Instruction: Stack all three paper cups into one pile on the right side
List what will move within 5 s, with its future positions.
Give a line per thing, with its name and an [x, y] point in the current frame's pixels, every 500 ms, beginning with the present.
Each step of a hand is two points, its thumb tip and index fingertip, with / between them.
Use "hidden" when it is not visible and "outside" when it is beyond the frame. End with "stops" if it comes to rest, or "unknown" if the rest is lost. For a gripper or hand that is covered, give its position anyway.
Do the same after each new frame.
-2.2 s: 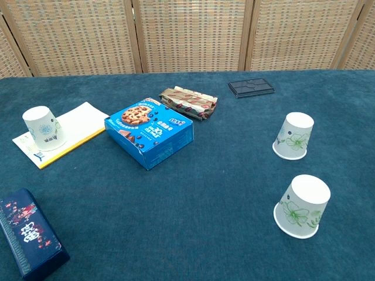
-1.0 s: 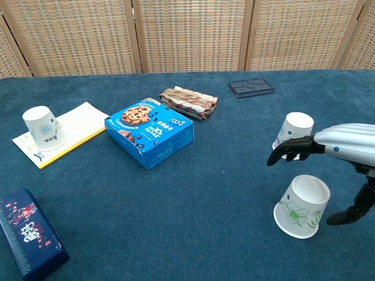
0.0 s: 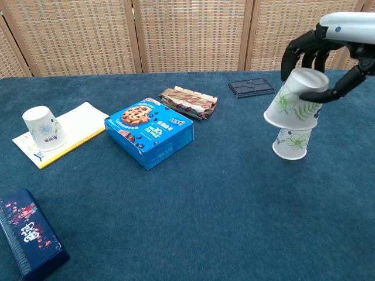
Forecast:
white paper cup with green flowers: [296, 100] [307, 85] [313, 98] [310, 108] [310, 112] [307, 117] [295, 130] stops
left robot hand: outside outside outside outside outside outside outside outside [0, 105]/[41, 61] [23, 125]/[56, 96] [36, 133]/[55, 111]
right robot hand: [300, 97]/[284, 80] [306, 80]/[295, 68] [312, 93]/[300, 81] [319, 115]/[286, 68] [347, 119]/[308, 68] [364, 124]/[326, 81] [338, 134]/[304, 101] [359, 122]/[316, 55] outside outside outside

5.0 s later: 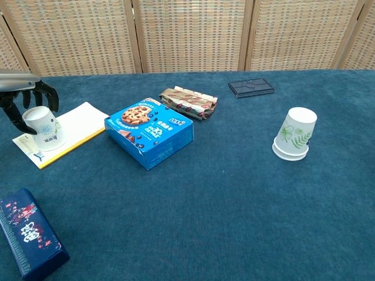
white paper cup with blue flower: [45, 128] [49, 110] [143, 126] [196, 166] [203, 182] [202, 181] [202, 181] [202, 181] [202, 181] [206, 152] [274, 98]
left robot hand: [36, 133]/[55, 111] [44, 114]/[54, 94] [135, 133]/[153, 109] [176, 168]/[223, 131] [117, 140]/[171, 83] [36, 87]/[76, 13] outside outside outside outside outside
right robot hand: outside outside outside outside outside outside [340, 172]/[274, 113] [233, 189]/[178, 149] [207, 187]/[176, 166] [209, 154]/[188, 139] [278, 95]/[260, 82]

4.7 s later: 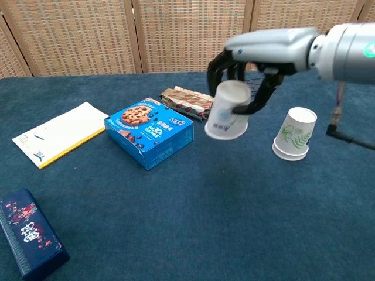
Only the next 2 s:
white paper cup with blue flower: [229, 111] [305, 89] [305, 95] [298, 122] [296, 130]
right robot hand: [233, 111]/[213, 95] [308, 84]/[291, 73] [308, 91]/[292, 80] [318, 113]/[280, 73] [364, 89]/[321, 38]

